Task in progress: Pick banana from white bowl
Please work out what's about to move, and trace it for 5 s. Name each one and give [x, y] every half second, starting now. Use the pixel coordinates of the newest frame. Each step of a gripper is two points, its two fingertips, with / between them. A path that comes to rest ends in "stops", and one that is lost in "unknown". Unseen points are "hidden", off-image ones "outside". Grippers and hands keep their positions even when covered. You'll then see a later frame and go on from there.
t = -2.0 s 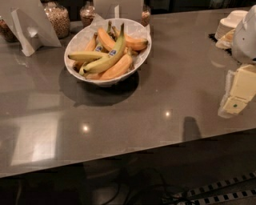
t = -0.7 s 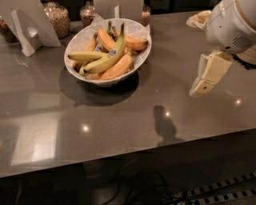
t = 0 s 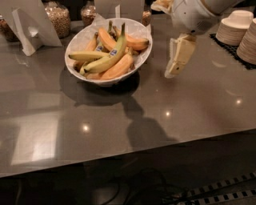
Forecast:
robot gripper: [167, 76]/[152, 7] [152, 68]/[130, 2] [143, 63]/[121, 0] [132, 60]/[107, 7] [112, 54]/[94, 27] [114, 55]/[94, 31] [116, 57]/[95, 34] [118, 57]/[96, 36] [119, 59]/[99, 40] [119, 59]/[99, 41] [119, 60]/[100, 42]

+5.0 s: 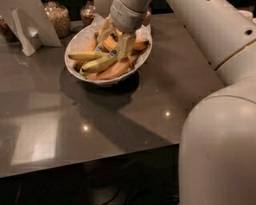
robot gripper: [119, 60]/[100, 42] [120, 60]/[100, 40] [121, 59]/[100, 36] [121, 58]/[99, 35] [120, 54]/[99, 32] [121, 55]/[99, 33] [121, 56]/[99, 34] [121, 56]/[101, 34] [121, 56]/[102, 34] [120, 56]/[103, 37] [119, 56]/[106, 43]

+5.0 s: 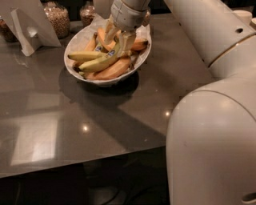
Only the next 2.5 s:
yellow-green banana with blue sticker: [107, 58] [107, 58] [106, 58] [106, 58] [105, 57] [100, 50]
robot gripper: [119, 56]/[106, 43] [118, 57]/[108, 48] [118, 57]/[109, 49] [118, 57]/[109, 50] [117, 55]/[108, 47] [114, 47]/[105, 39]

